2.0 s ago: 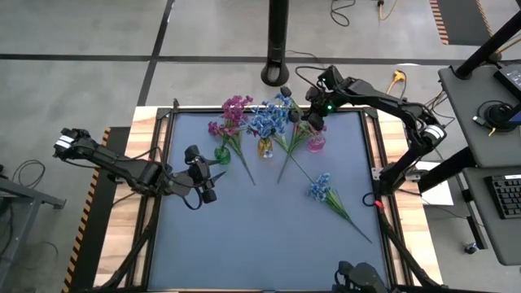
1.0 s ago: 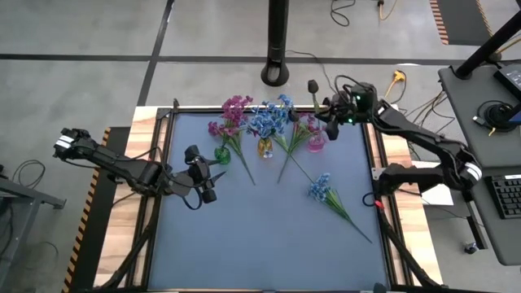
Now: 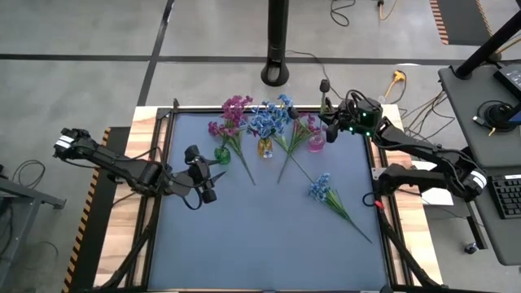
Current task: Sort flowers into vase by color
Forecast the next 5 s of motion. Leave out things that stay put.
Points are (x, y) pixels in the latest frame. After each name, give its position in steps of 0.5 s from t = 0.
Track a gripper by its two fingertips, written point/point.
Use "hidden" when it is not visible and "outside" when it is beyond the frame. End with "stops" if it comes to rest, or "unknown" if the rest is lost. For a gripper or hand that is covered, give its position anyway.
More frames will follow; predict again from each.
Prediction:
robot's left gripper: (222, 162)/(225, 171) (222, 162)/(225, 171) (222, 162)/(225, 171) (222, 162)/(225, 171) (223, 164)/(226, 173) (236, 178)/(239, 186) (256, 186)/(258, 195) (273, 178)/(278, 186) (277, 173)/(283, 182) (281, 169)/(287, 177) (281, 167)/(285, 172)
robot's right gripper: (319, 114)/(319, 114) (318, 116)/(320, 113) (318, 120)/(321, 115) (325, 122)/(329, 118) (328, 135)/(331, 132) (325, 161)/(328, 158) (327, 178)/(329, 174) (326, 176)/(329, 172) (326, 173)/(329, 168) stops

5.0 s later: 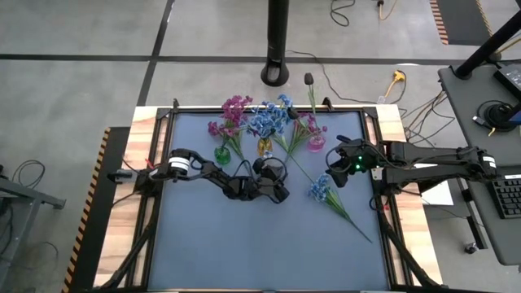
magenta flower bunch: (298, 141) (303, 144) (298, 143) (293, 142) (290, 147) (282, 159) (282, 170) (284, 180) (296, 186) (300, 178) (300, 176)
robot's left gripper: (281, 167)/(285, 172) (282, 169)/(282, 169) (279, 165)/(279, 165) (272, 164)/(272, 164) (261, 166)/(261, 166) (246, 175)/(246, 175) (238, 188)/(238, 188) (241, 200)/(241, 201) (251, 201)/(251, 201) (259, 191)/(259, 192) (258, 189)/(258, 190)
robot's right gripper: (326, 172)/(330, 167) (326, 171)/(329, 167) (325, 171)/(329, 167) (325, 171)/(328, 167) (326, 173)/(328, 169) (326, 178)/(328, 174) (321, 182)/(322, 176) (314, 183)/(314, 176) (293, 185)/(292, 177) (279, 192)/(277, 178) (266, 190)/(265, 181)

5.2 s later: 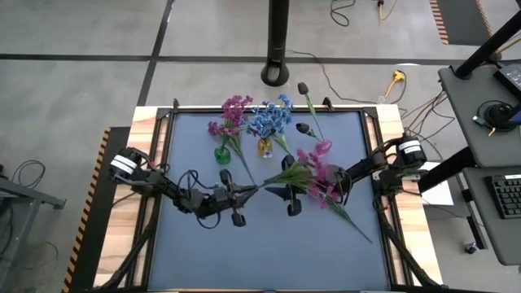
magenta flower bunch: (300, 177) (300, 179) (295, 179) (290, 179) (287, 179) (285, 179) (274, 178) (244, 171) (213, 164) (204, 160) (199, 159)
robot's left gripper: (257, 187)/(257, 189) (255, 185)/(258, 192) (258, 182)/(261, 195) (270, 176)/(274, 188) (278, 176)/(282, 189) (279, 180)/(280, 182) (275, 178)/(276, 179) (245, 176)/(245, 177) (221, 167)/(221, 168) (217, 165)/(217, 166) (217, 165)/(217, 166)
robot's right gripper: (266, 188)/(265, 183) (266, 186)/(266, 186) (271, 184)/(271, 184) (271, 185)/(271, 185) (271, 185)/(271, 185) (271, 185)/(271, 185) (273, 188)/(272, 179) (283, 185)/(282, 173) stops

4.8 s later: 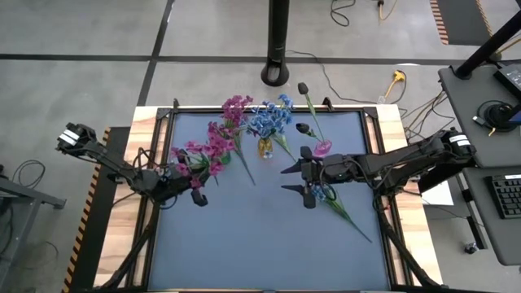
magenta flower bunch: (204, 160) (192, 156) (187, 153) (197, 134) (208, 127) (215, 125) (218, 126) (220, 128) (225, 128) stops
robot's left gripper: (217, 165)/(217, 166) (210, 158)/(211, 158) (204, 156)/(204, 157) (211, 137)/(211, 138) (216, 126)/(217, 126) (220, 127)/(221, 127) (223, 129)/(223, 129) (225, 131)/(225, 131) (224, 130)/(226, 132) (223, 132)/(228, 138) (217, 138)/(222, 145)

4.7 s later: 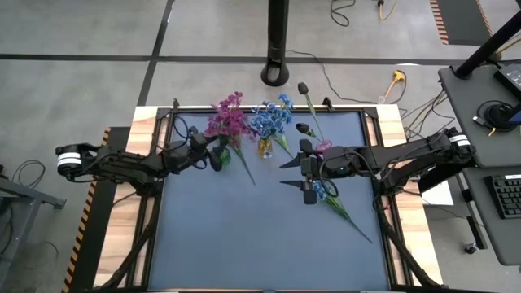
robot's left gripper: (222, 135)/(228, 142) (213, 139)/(219, 146) (210, 147)/(214, 156) (209, 161)/(212, 170) (210, 166)/(213, 175) (211, 174)/(213, 184) stops
robot's right gripper: (281, 181)/(280, 169) (281, 181)/(281, 169) (287, 173)/(290, 164) (290, 175)/(294, 167) (282, 194)/(286, 186) (306, 215)/(311, 207) (331, 210)/(337, 202) (340, 212)/(348, 204) (335, 213)/(344, 204) (336, 211)/(339, 208) (335, 204)/(335, 204)

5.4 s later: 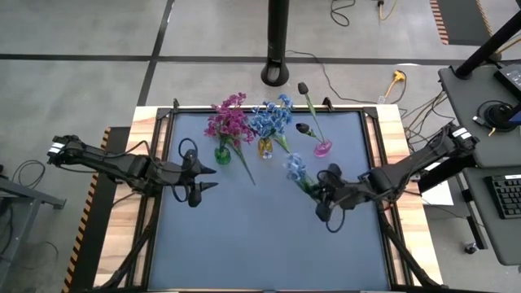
blue flower bunch: (311, 186) (300, 174) (288, 153) (278, 137) (274, 131) (271, 132) (269, 134) stops
robot's left gripper: (216, 173)/(217, 183) (222, 175)/(224, 185) (226, 172)/(228, 182) stops
robot's right gripper: (306, 191)/(306, 191) (283, 177)/(283, 176) (270, 154)/(270, 153) (269, 136)/(269, 136) (267, 136)/(268, 135) (267, 136)/(267, 136) (266, 137)/(266, 136) (264, 138)/(265, 137) (262, 144)/(266, 137) (264, 147)/(269, 138) (262, 141)/(265, 137)

